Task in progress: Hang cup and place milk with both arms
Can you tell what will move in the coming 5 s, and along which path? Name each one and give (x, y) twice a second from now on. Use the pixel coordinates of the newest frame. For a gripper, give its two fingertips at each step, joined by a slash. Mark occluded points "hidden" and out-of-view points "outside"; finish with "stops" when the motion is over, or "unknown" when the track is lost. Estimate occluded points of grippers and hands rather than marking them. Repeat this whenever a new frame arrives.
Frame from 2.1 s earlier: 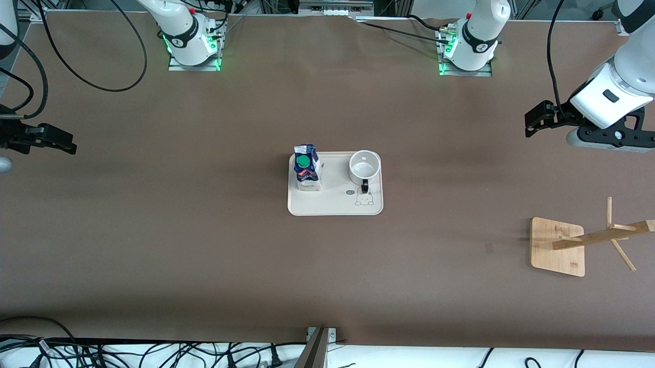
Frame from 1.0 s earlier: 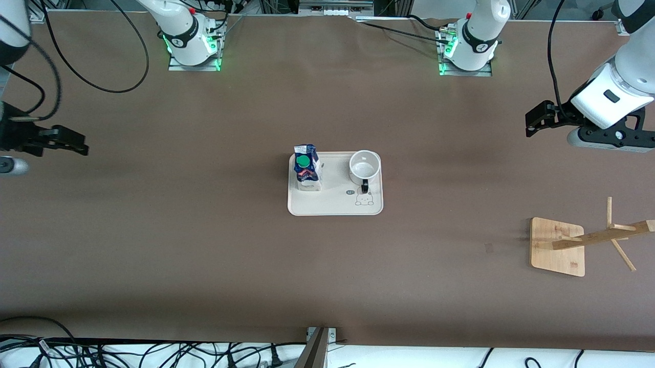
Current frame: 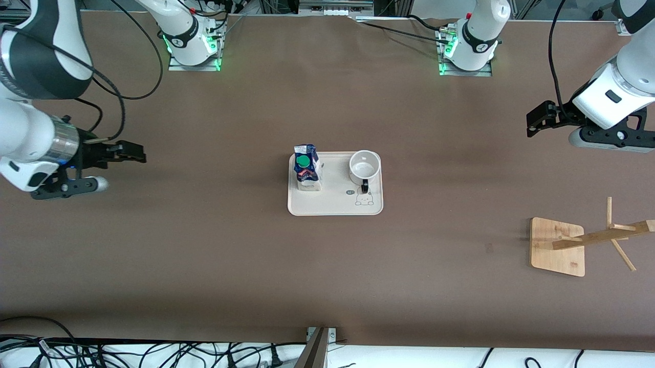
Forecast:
robot's right gripper: (106, 165)/(142, 159) (150, 160)/(185, 158) (197, 164)/(229, 161) (233, 161)/(265, 161) (265, 148)/(298, 146) (283, 151)/(314, 151) (284, 159)/(315, 160) (287, 162)/(317, 164) stops

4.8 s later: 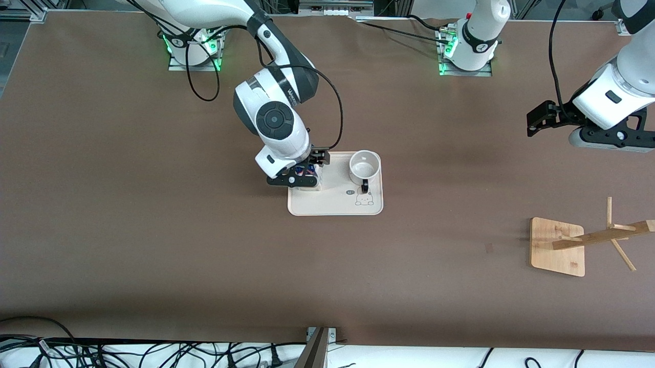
blue and white milk carton: (307, 168) (307, 168) (307, 168) (307, 168) (306, 167) (298, 157) (235, 154) (181, 155) (141, 158) (146, 169) (152, 177)
robot's left gripper: (530, 133)/(572, 137) (530, 133)/(572, 137) (530, 133)/(572, 137) (530, 133)/(572, 137) (530, 133)/(572, 137) (530, 133)/(572, 137) (531, 133)/(572, 137) (521, 125)/(561, 129) (473, 125)/(509, 133) (393, 144)/(426, 150) (347, 163)/(376, 168)
robot's right gripper: (289, 162)/(319, 163) (296, 163)/(313, 164) (297, 164)/(312, 164) (298, 164)/(311, 164) (298, 164)/(311, 164) (292, 148)/(306, 149) (218, 139)/(234, 140) (154, 149)/(170, 149) (121, 153)/(137, 154) (127, 166)/(141, 166) (140, 175)/(153, 176)

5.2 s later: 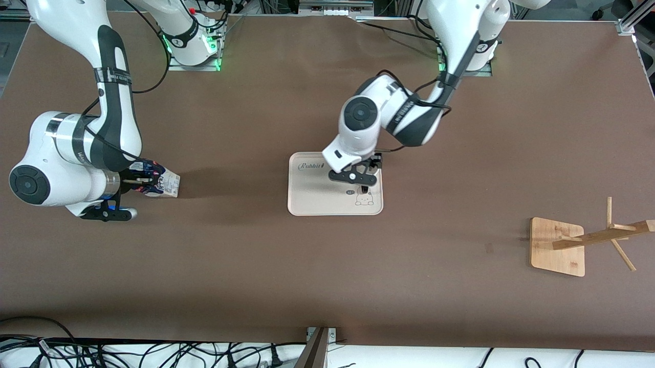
white smiley mug with black handle: (364, 169) (364, 169) (362, 170) (359, 171) (395, 182) (453, 205) (513, 205) (574, 200) (595, 198) (602, 198) (609, 200)
robot's left gripper: (341, 163)/(369, 167) (334, 167)/(362, 169) (339, 172)/(354, 173) (345, 171)/(347, 171) (374, 182)/(375, 182) (437, 208)/(439, 208) (508, 214)/(511, 214) (565, 201)/(567, 201) (576, 197)/(579, 197) (583, 198)/(586, 197) (590, 200)/(593, 200)
robot's right gripper: (141, 177)/(154, 178) (138, 184)/(155, 184) (111, 170)/(142, 169) (88, 152)/(120, 151) (77, 150)/(111, 147) (53, 152)/(94, 149) (49, 162)/(91, 155) (34, 150)/(76, 155) (43, 157)/(84, 164) (33, 155)/(74, 162) (36, 157)/(77, 162)

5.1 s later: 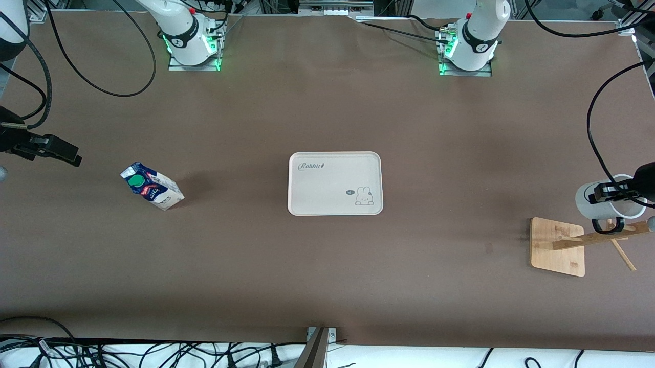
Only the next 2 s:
white smiley mug with black handle: (610, 200) (603, 214) (597, 227) (599, 232) (599, 225)
robot's left gripper: (591, 200)/(593, 200) (600, 199)/(602, 199) (579, 195)/(603, 197) (529, 165)/(571, 172) (524, 157)/(566, 164)

